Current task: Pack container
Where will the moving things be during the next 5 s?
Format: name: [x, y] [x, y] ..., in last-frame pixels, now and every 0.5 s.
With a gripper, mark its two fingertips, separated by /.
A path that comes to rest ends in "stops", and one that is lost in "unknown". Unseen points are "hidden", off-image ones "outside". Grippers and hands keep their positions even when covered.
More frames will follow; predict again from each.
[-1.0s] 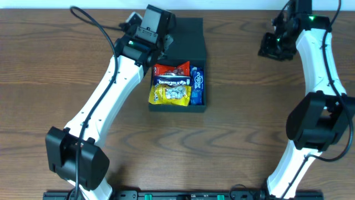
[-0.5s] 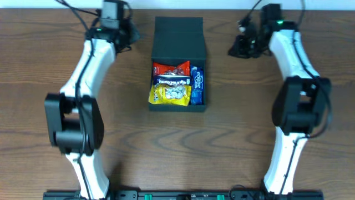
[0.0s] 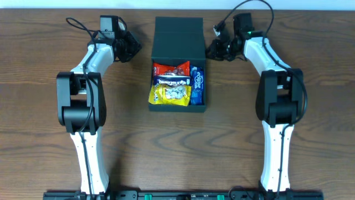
dark green box with hinged lid: [178, 65] [176, 64] [173, 61] [175, 63] [175, 84] [175, 88] stops
left gripper: [140, 46]/[139, 48] [142, 41]/[140, 43] [144, 33]/[143, 36] [148, 25]/[148, 28] [142, 20]/[142, 23] [133, 45]/[133, 49] [135, 90]/[135, 100] [127, 134]/[126, 150] [140, 140]/[136, 156] [135, 135]/[132, 154] [125, 128]/[126, 150]
right gripper: [206, 52]/[207, 54] [202, 45]/[203, 48] [199, 41]/[199, 43] [201, 41]/[201, 44] [202, 45]/[202, 47] [222, 38]/[222, 40] [224, 67]/[225, 69] [221, 115]/[226, 114] [217, 147]/[233, 137] [216, 160]/[236, 146] [216, 160]/[236, 146]

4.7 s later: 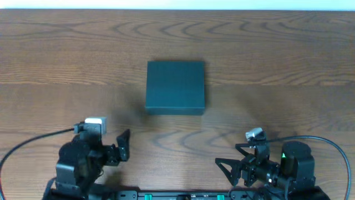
left gripper: [129, 130]/[127, 151] [123, 127]/[125, 149] [118, 124]/[123, 148] stops
right gripper: [216, 160]/[236, 146] [216, 160]/[236, 146] [217, 159]/[236, 147] [221, 152]/[235, 153] [226, 146]/[234, 159] [229, 141]/[234, 163] stops

